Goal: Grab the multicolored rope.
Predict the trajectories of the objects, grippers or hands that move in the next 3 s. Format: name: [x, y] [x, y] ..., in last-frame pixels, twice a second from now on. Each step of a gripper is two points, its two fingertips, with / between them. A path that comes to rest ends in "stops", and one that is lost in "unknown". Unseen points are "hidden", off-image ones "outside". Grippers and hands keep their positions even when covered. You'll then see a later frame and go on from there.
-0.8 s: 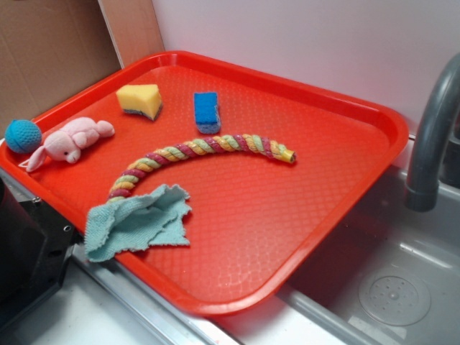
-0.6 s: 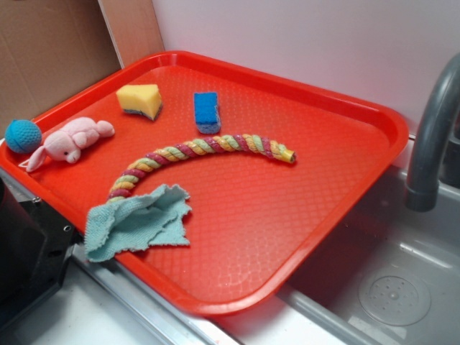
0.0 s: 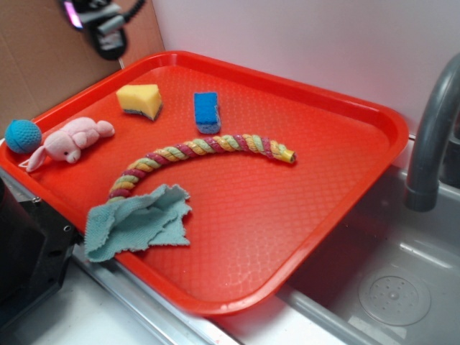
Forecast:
multicolored rope: [195, 148] [195, 148] [195, 148] [195, 148] [195, 146] [175, 118] [134, 50]
robot's right gripper: [89, 31]/[115, 50] [136, 69]/[148, 89] [140, 117]/[153, 144] [157, 145]/[169, 174] [169, 152]/[175, 166] [157, 153]/[161, 164] [95, 50]/[108, 56]

